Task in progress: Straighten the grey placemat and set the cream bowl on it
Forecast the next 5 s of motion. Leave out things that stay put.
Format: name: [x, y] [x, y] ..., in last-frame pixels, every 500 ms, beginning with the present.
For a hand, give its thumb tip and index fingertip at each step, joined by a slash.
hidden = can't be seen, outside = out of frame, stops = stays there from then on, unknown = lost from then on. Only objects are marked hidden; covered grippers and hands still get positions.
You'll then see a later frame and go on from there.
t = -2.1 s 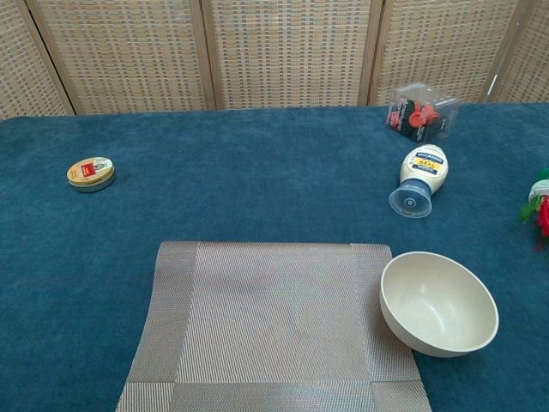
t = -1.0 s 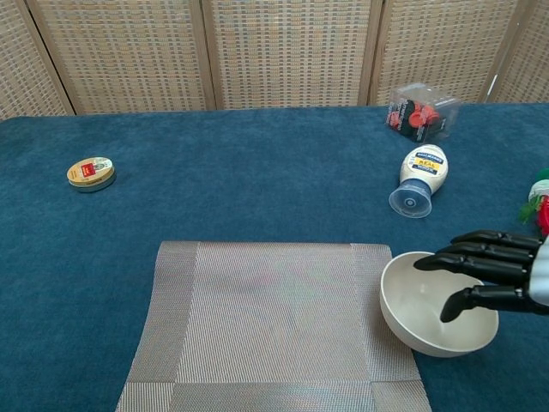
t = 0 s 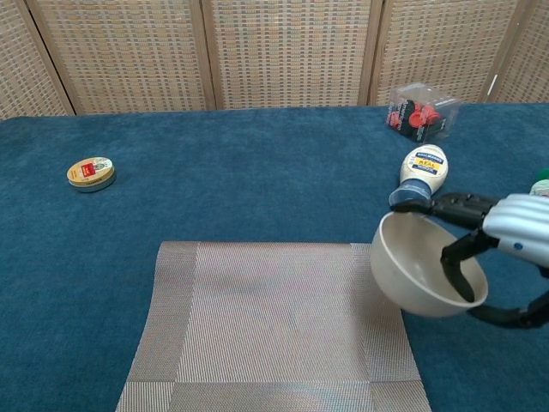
cream bowl: [427, 264] [517, 128] [544, 118] hidden hidden hidden hidden hidden hidden hidden hidden
left robot hand: outside outside outside outside outside outside [7, 316]/[91, 224] [81, 410]/[154, 370] [97, 410]/[163, 399] [117, 410]/[173, 393] [136, 410]/[179, 396]
right robot hand: [470, 311]/[471, 299] [547, 167]/[546, 148] outside outside outside outside outside outside outside outside outside

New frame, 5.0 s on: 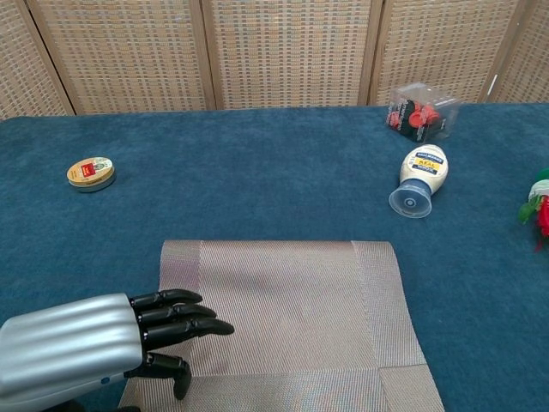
grey placemat: [280, 329] [280, 329] [291, 325] [286, 323] [280, 267] [239, 246] [233, 258] stops
left robot hand: [136, 410]/[179, 396] [144, 410]/[162, 406] [164, 383]/[172, 382] [211, 249]/[217, 243] [173, 141]/[178, 133] [114, 118]/[117, 111] [63, 112]/[61, 39] outside outside outside outside
right robot hand: outside outside outside outside outside outside outside [543, 220]/[501, 150] [465, 305]/[373, 230] [413, 317]/[328, 251] [380, 307]/[307, 252]

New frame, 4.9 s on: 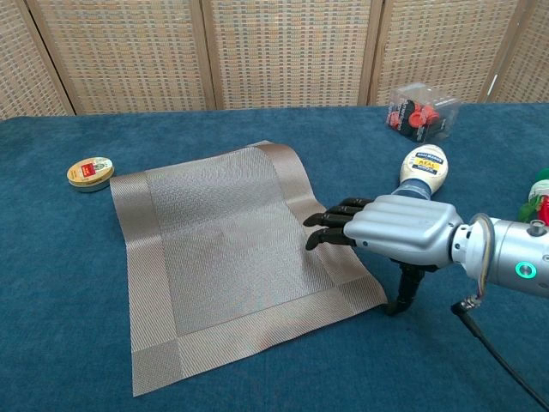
grey placemat: [233, 258] [232, 257] [233, 276] [333, 302] [384, 290] [382, 282] [383, 250] [377, 252] stops
left robot hand: outside outside outside outside outside outside outside outside [26, 159]/[48, 96] [144, 235]/[200, 184] [193, 250]/[246, 206]
right robot hand: [387, 310]/[309, 248] [352, 295]/[301, 267] [338, 293]/[324, 295] [461, 282]/[452, 288] [463, 180]/[445, 188] [434, 161]/[416, 164] [460, 105]/[438, 99] [547, 94]/[506, 36] outside outside outside

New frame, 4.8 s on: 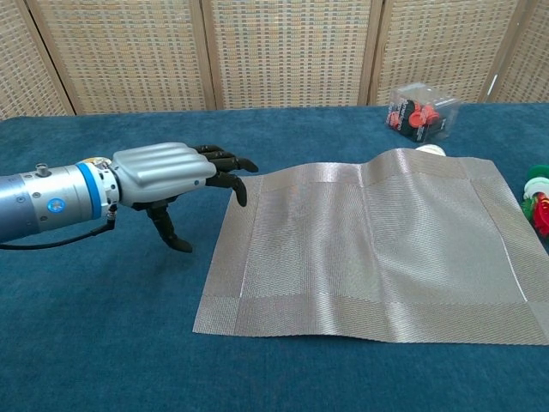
grey placemat: [377, 252] [377, 252] [379, 252] [383, 251] [389, 248] [395, 253] [394, 258] [364, 265] [288, 277] [231, 289] [212, 292]
left robot hand: [190, 249]/[243, 204] [199, 251]/[250, 209] [211, 249]/[257, 210] [228, 246]/[267, 212] [245, 239]/[276, 221] [253, 234]/[265, 238] [251, 220]/[255, 231] [211, 208]/[213, 223] [126, 216]/[127, 235] [73, 230]/[71, 254] [43, 234]/[59, 209]

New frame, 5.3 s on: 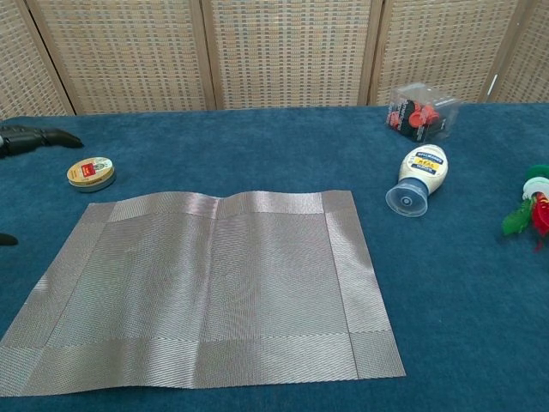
cream bowl: hidden hidden hidden hidden hidden [514, 138] [370, 163] [249, 240] [228, 275] stops
right robot hand: outside outside outside outside outside outside [406, 196]/[398, 180] [289, 265]/[281, 253] [295, 285]/[203, 220] [362, 211]/[262, 133] outside

